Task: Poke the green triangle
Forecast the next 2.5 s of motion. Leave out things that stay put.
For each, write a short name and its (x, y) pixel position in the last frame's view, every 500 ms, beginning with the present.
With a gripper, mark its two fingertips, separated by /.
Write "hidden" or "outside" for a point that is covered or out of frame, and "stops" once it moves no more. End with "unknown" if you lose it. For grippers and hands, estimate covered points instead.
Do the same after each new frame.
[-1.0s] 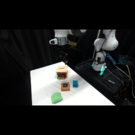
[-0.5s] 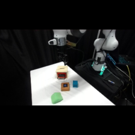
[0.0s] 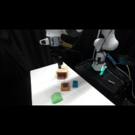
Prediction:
black robot gripper: (60, 68)/(58, 65) (53, 73)/(52, 72) (53, 81)/(53, 80) (54, 91)/(54, 90) (55, 96)/(54, 95) (54, 97)/(54, 96)

